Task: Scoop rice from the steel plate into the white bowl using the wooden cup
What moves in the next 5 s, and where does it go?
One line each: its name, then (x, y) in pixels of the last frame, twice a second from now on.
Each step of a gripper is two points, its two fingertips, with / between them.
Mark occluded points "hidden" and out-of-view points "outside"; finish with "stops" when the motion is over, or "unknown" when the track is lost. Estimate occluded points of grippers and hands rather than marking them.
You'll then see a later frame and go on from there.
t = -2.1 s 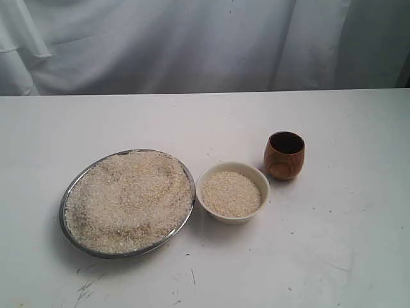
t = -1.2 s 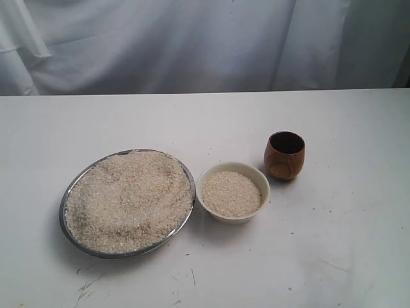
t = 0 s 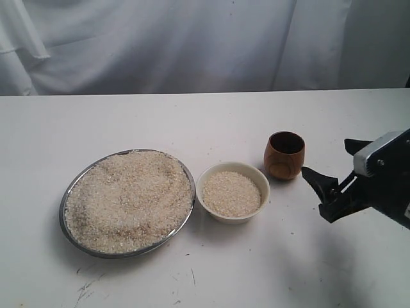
wooden cup: (284, 156) (284, 156) (283, 156) (281, 155) (281, 154) (281, 135) (280, 104) (231, 101) hidden hidden (161, 156)
robot's right gripper: (307, 170)/(347, 144) (293, 177)/(329, 160) (278, 165)/(309, 146) (269, 169)/(297, 149) (264, 161)/(290, 143) (261, 164)/(285, 147) (273, 126)/(302, 108) (214, 125)/(227, 82) (199, 158)/(198, 113) (201, 159)/(188, 118) (183, 164)/(159, 131)

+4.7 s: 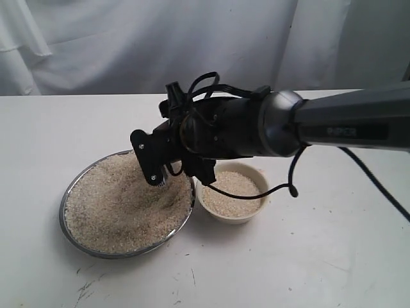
wooden cup: hidden (161, 156) hidden hidden hidden hidden hidden (131, 188) (139, 144) (197, 117) (240, 129)
robot's right gripper: (187, 155)/(171, 116) (182, 164)/(154, 133) (162, 150)/(132, 121) (168, 166)/(137, 141) (162, 179)/(129, 155) (153, 191)/(125, 161) (144, 199)/(120, 165) (145, 207)/(129, 169) (141, 173)/(140, 132) (205, 132)/(204, 89) (262, 159)/(260, 115)

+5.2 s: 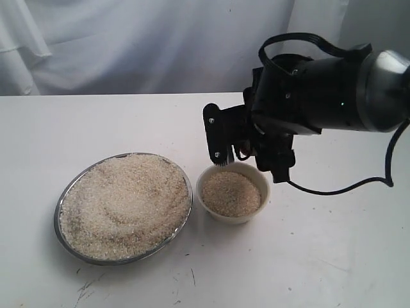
wooden cup: (255, 137) (255, 136) (255, 135) (255, 134) (256, 136) (255, 135) hidden hidden hidden hidden (113, 218)
steel plate of rice: (123, 209) (123, 209) (123, 209) (123, 209) (123, 209) (123, 209) (123, 209) (123, 209) (123, 209) (124, 210) (110, 216)
robot's right gripper: (268, 154)/(260, 110) (269, 149)/(244, 112) (264, 155)/(232, 125) (263, 153)/(233, 123) (260, 155)/(231, 124) (262, 154)/(235, 121) (262, 175)/(257, 126) (186, 148)/(172, 105) (174, 191)/(141, 165) (169, 214)/(134, 188) (128, 236)/(105, 198)

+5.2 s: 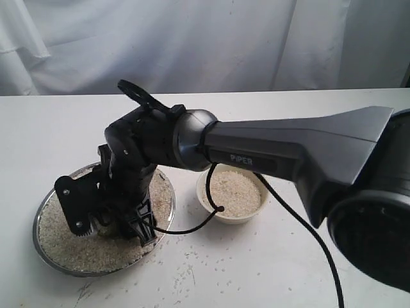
wooden cup: (113, 218) (114, 164) (147, 128) (215, 138) (246, 159) hidden (260, 130) (263, 129) (258, 129) hidden hidden
robot's right gripper: (126, 233)/(109, 193) (119, 204)/(114, 162) (168, 134)/(167, 91) (227, 163)/(226, 121) (264, 175)/(249, 133) (269, 155)/(246, 117) (264, 149)/(234, 118) (273, 149)/(239, 120) (262, 153)/(239, 115) (205, 141)/(192, 98) (159, 140)/(135, 104)

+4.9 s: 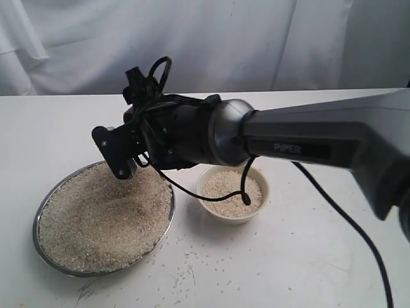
wooden cup: hidden hidden (97, 155) (96, 168) (97, 173) hidden hidden (108, 202) (145, 157) (184, 122) (228, 131)
steel plate of rice: (104, 218) (104, 218) (104, 218) (104, 218) (104, 218) (104, 221) (106, 227) (107, 233) stops
robot's right gripper: (163, 134)/(143, 96) (135, 166)/(102, 141) (108, 173)/(70, 151) (105, 184)/(65, 166) (115, 196)/(74, 178) (123, 218)/(81, 201) (125, 233)/(87, 208) (127, 222)/(98, 188) (135, 174)/(113, 134) (202, 143)/(184, 106) (249, 153)/(228, 116)

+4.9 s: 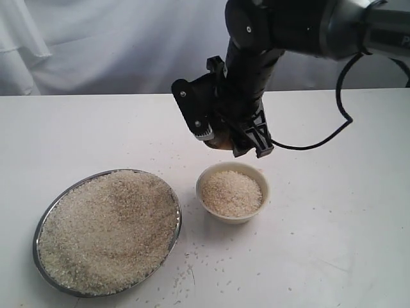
wooden cup: (223, 129) (250, 137) (252, 141) hidden (245, 126) (250, 125) (256, 107) hidden hidden hidden (127, 167)
robot's right gripper: (240, 151)/(220, 114) (267, 153)/(243, 118) (271, 148)/(240, 119) (267, 141)/(230, 118) (258, 140)/(221, 119) (261, 140)/(224, 118) (252, 126)/(221, 94) (245, 126)/(226, 83) (189, 152)/(166, 114) (144, 175)/(109, 149) (143, 178)/(100, 166)

